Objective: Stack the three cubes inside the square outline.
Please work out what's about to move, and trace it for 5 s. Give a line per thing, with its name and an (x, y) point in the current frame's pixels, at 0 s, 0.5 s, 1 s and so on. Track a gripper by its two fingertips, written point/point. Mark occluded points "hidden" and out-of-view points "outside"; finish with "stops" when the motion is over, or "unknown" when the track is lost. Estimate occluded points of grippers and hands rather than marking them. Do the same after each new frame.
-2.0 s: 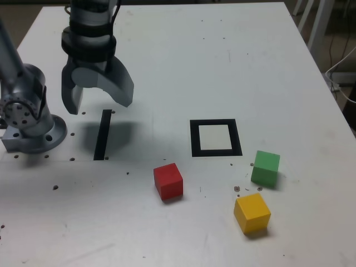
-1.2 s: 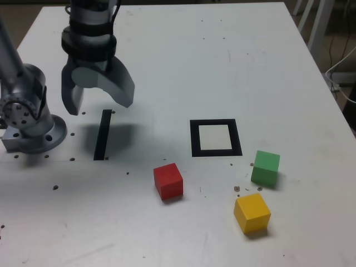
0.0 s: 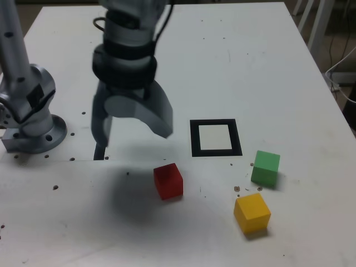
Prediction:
red cube: (169, 181) (169, 181) (169, 181) (167, 181) (161, 180) (157, 175) (173, 154) (198, 130) (211, 123) (211, 126) (214, 131)
gripper: (164, 146)/(109, 136) (182, 174)/(125, 164) (184, 201)/(131, 188) (181, 202)/(139, 190) (158, 195)/(142, 191) (158, 194)/(142, 189) (177, 170)/(161, 166) (204, 143)/(189, 139) (216, 139)/(201, 135) (214, 142)/(199, 139) (218, 148)/(202, 144)

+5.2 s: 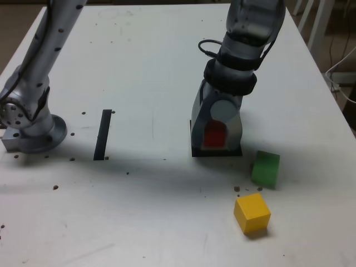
yellow cube: (252, 213) (252, 213) (252, 213) (252, 213) (252, 213) (252, 213) (252, 213) (252, 213) (259, 219) stops
gripper: (236, 152)/(202, 144) (241, 150)/(196, 139) (246, 138)/(195, 126) (234, 169)/(180, 145) (234, 204)/(178, 166) (237, 220)/(192, 171) (254, 234)/(213, 180) (270, 249)/(230, 195) (280, 264)/(241, 213) (277, 229)/(236, 183) (273, 237)/(233, 191)

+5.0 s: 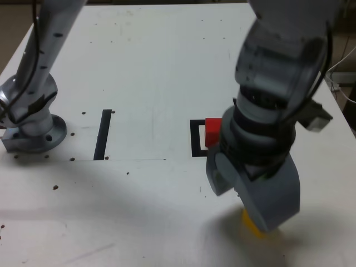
yellow cube: (261, 218) (260, 219) (258, 217) (251, 202) (232, 153) (215, 125) (209, 112) (215, 112) (217, 115) stops
gripper: (273, 237)/(233, 191) (272, 259)/(238, 216) (254, 228)/(241, 213) (253, 226)/(240, 211) (238, 172)/(223, 160) (215, 134)/(199, 127) (218, 127)/(202, 123) (223, 125)/(207, 122) (223, 130)/(207, 128) (254, 137)/(205, 129) (256, 118)/(205, 113)

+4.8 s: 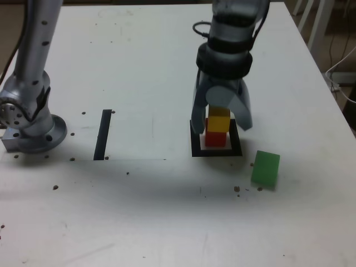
green cube: (265, 169) (265, 169) (265, 169) (265, 169) (265, 169) (264, 168) (256, 167) (251, 155) (251, 118) (228, 104) (209, 92)
gripper: (253, 134)/(203, 126) (265, 108)/(211, 103) (296, 121)/(237, 114) (301, 166)/(244, 149) (290, 189)/(239, 169) (257, 185)/(240, 178) (257, 184)/(240, 177) (257, 177)/(241, 170) (263, 133)/(245, 128) (233, 111)/(216, 107) (216, 109)/(200, 106)

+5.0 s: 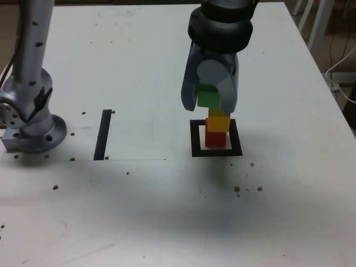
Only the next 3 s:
green cube: (209, 92) (214, 94) (217, 98) (220, 99) (222, 101) stops
gripper: (216, 109)/(200, 106) (221, 110)/(204, 106) (224, 114)/(208, 111) (257, 120)/(208, 111) (257, 112)/(203, 102) (216, 89)/(162, 82) (153, 97)/(101, 87)

